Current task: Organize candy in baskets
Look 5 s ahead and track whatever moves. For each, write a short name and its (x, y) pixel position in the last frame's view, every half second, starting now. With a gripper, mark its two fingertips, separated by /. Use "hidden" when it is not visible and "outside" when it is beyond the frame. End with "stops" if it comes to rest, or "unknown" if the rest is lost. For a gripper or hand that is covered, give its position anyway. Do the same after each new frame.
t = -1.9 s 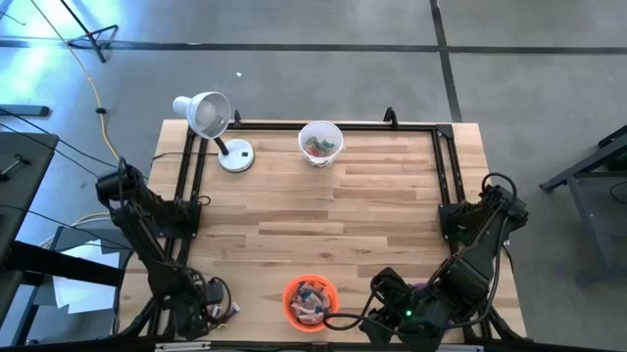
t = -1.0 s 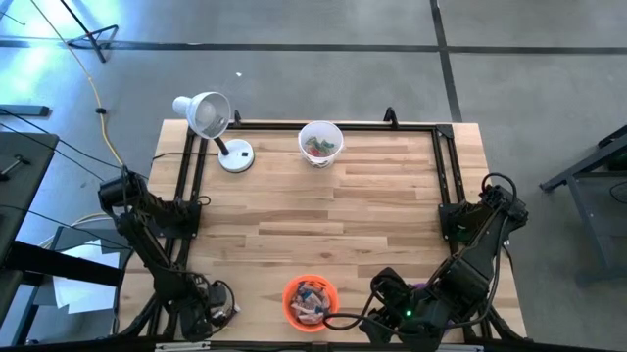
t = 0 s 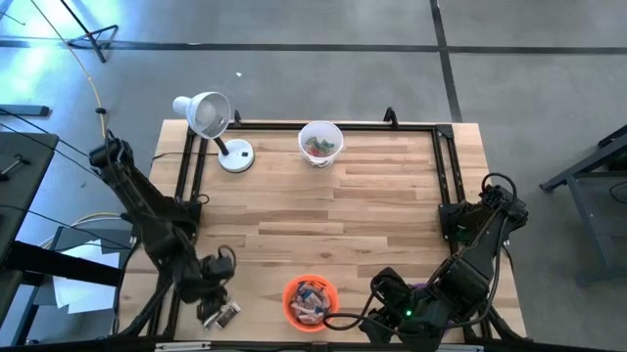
small red wrapped candy: hidden hidden (292, 198) (302, 173) (313, 148) (320, 130) (321, 150) stops
robot's left gripper: (223, 303)/(223, 304) (272, 255)/(272, 256) (294, 203)/(295, 204) (307, 169)/(307, 170) (326, 136)/(326, 138) (321, 125)/(324, 129) (321, 141)/(324, 145) (315, 193)/(316, 197) (285, 229)/(285, 236) (272, 250)/(272, 259) (252, 287)/(253, 295)

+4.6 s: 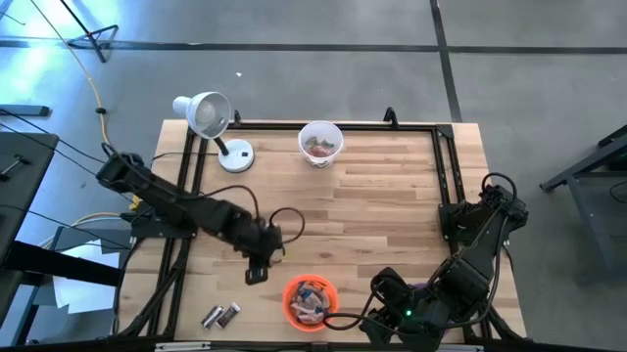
brown wrapped chocolate bar: (228, 315) (228, 315) (228, 315) (228, 315) (228, 315) hidden hidden hidden hidden (271, 294) (270, 289)
robot's left gripper: (270, 257)/(270, 265) (246, 292)/(248, 301) (227, 309)/(232, 316) (220, 318)/(226, 325) (222, 318)/(227, 324) (221, 319)/(226, 325) (220, 316)/(225, 322) (222, 317)/(223, 318) (235, 316)/(235, 317) (258, 308)/(259, 309) (265, 299)/(265, 300)

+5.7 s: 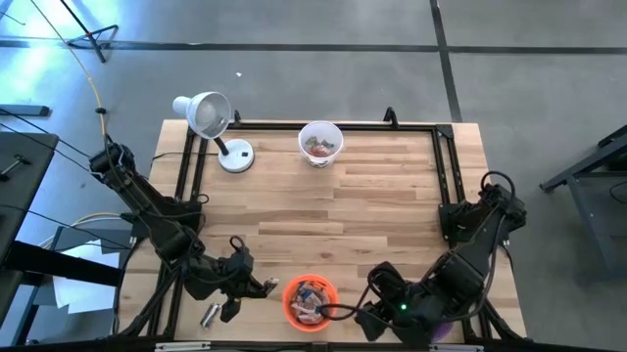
brown wrapped chocolate bar: (269, 286) (273, 276) (274, 262) (275, 250) (277, 239) hidden hidden hidden hidden hidden hidden
robot's left gripper: (265, 295)/(265, 295) (272, 286)/(272, 286) (273, 269)/(273, 270) (273, 258)/(273, 259) (275, 250)/(275, 251) (278, 235)/(278, 236) (278, 234)/(278, 235) (275, 232)/(275, 233) (254, 239)/(252, 247) (237, 242)/(236, 249) (239, 237)/(238, 245)
robot's right gripper: (356, 318)/(366, 312) (330, 294)/(341, 288) (309, 263)/(319, 257) (301, 251)/(312, 246) (287, 224)/(298, 219) (284, 223)/(295, 217) (268, 228)/(277, 222) (272, 224)/(272, 224) (271, 228)/(271, 228) (346, 259)/(346, 259) (409, 311)/(409, 311)

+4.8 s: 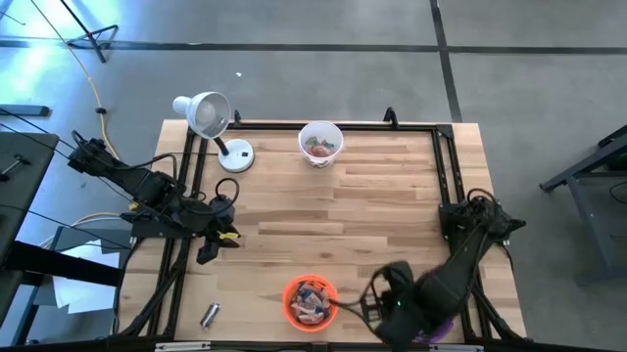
robot's left gripper: (239, 238)/(238, 246) (241, 234)/(241, 242) (241, 235)/(241, 242) (233, 266)/(230, 272) (204, 291)/(204, 297) (202, 291)/(205, 297) (193, 296)/(196, 304) (200, 320)/(203, 329) (201, 308)/(206, 322) (204, 309)/(210, 322) (204, 306)/(211, 318)
robot's right gripper: (385, 298)/(385, 298) (420, 309)/(420, 309) (418, 311)/(430, 309) (362, 296)/(374, 293) (342, 275)/(353, 270) stops

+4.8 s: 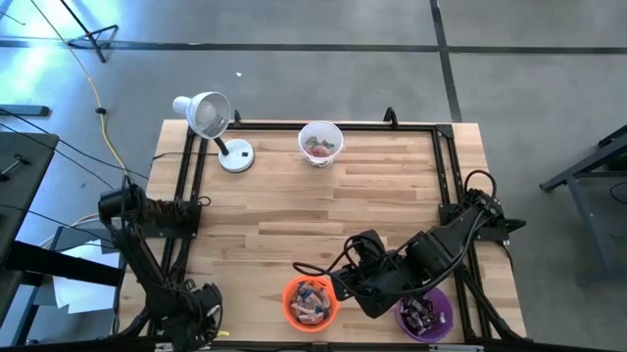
silver and brown chocolate bar: hidden hidden hidden (241, 289) (265, 283) (272, 273) (277, 265) (281, 259) (284, 256) hidden hidden
robot's left gripper: (203, 308)/(210, 321) (204, 306)/(209, 314) (215, 307)/(216, 308) (238, 295)/(238, 296) (265, 289)/(265, 290) (273, 279)/(273, 280) (277, 272)/(277, 273) (283, 265)/(283, 266) (290, 256)/(290, 257) (295, 247)/(295, 248) (294, 246)/(294, 248)
robot's right gripper: (339, 276)/(351, 272) (339, 276)/(351, 272) (339, 277)/(350, 272) (339, 277)/(350, 273) (339, 277)/(350, 273) (337, 275)/(349, 273) (344, 275)/(357, 272) (301, 244)/(311, 239) (287, 245)/(296, 239) (287, 246)/(296, 240) (293, 238)/(303, 232)

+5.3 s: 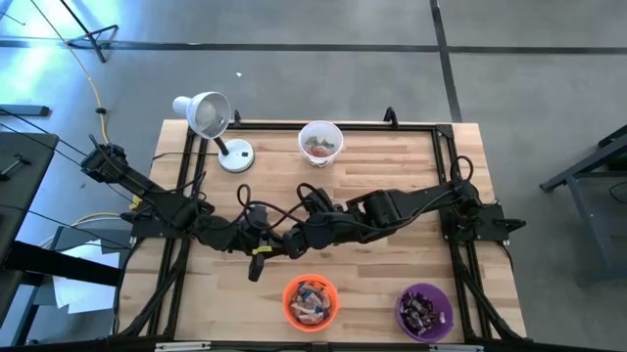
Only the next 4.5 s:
robot's left gripper: (294, 247)/(294, 248) (295, 245)/(295, 246) (296, 242)/(296, 243) (295, 241)/(295, 242) (294, 249)/(294, 251) (290, 258)/(287, 268) (265, 249)/(262, 259) (234, 227)/(235, 235) (232, 217)/(233, 225) (232, 215)/(234, 223)
robot's right gripper: (287, 234)/(298, 228) (287, 235)/(296, 231) (282, 241)/(289, 236) (286, 237)/(286, 237) (286, 238)/(286, 238) (286, 240)/(286, 240) (303, 231)/(303, 231) (348, 252)/(348, 252) (405, 314)/(405, 313) (432, 313)/(434, 313)

